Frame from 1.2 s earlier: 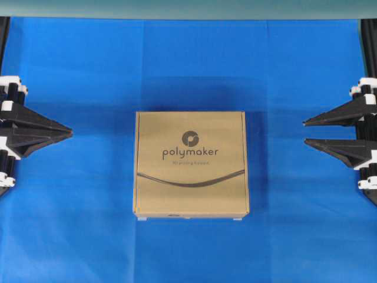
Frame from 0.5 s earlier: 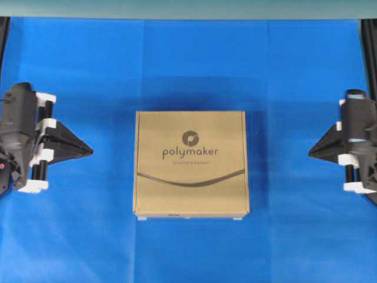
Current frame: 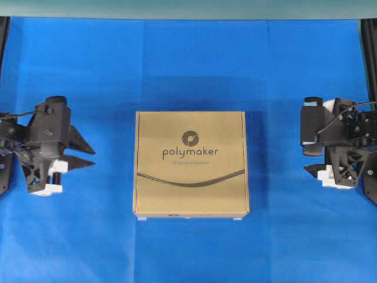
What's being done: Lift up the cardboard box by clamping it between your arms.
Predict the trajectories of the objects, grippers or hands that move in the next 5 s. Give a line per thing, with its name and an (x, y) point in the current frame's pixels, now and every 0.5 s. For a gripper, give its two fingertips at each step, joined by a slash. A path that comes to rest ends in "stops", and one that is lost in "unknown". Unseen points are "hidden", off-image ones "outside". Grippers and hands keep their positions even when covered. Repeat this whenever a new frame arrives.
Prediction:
brown Polymaker cardboard box: (191, 164) (191, 164) (191, 164) (192, 164) (188, 162) (189, 152) (192, 140) (194, 126) (196, 121) (196, 127) (196, 138)
left gripper: (95, 153)/(95, 163) (111, 140)/(113, 172) (128, 138)/(130, 173) (137, 139)/(137, 174) (134, 137)/(133, 171) (130, 123)/(128, 160) (126, 107)/(123, 147) (120, 86)/(116, 132) (120, 77)/(115, 126) (124, 88)/(120, 133) (129, 104)/(126, 144)
right gripper: (304, 144)/(303, 167) (284, 136)/(284, 169) (255, 137)/(256, 171) (247, 138)/(248, 172) (243, 137)/(245, 171) (251, 123)/(252, 160) (260, 107)/(263, 146) (271, 88)/(273, 133) (276, 81)/(278, 127) (272, 91)/(274, 135) (265, 106)/(266, 146)

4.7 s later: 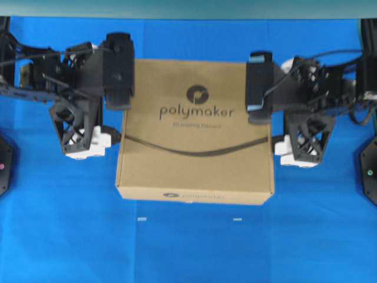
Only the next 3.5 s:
brown Polymaker cardboard box: (196, 131) (195, 143) (194, 152) (193, 159) stops
left gripper: (127, 95)/(123, 137) (131, 111)/(129, 150) (135, 124)/(133, 160) (137, 133)/(136, 167) (138, 137)/(136, 171) (123, 137)/(122, 171) (103, 135)/(103, 169) (95, 132)/(95, 165)
right gripper: (269, 98)/(270, 140) (261, 112)/(262, 150) (254, 123)/(256, 159) (249, 131)/(250, 165) (245, 134)/(247, 168) (258, 135)/(259, 169) (277, 136)/(277, 168) (288, 137)/(285, 163)

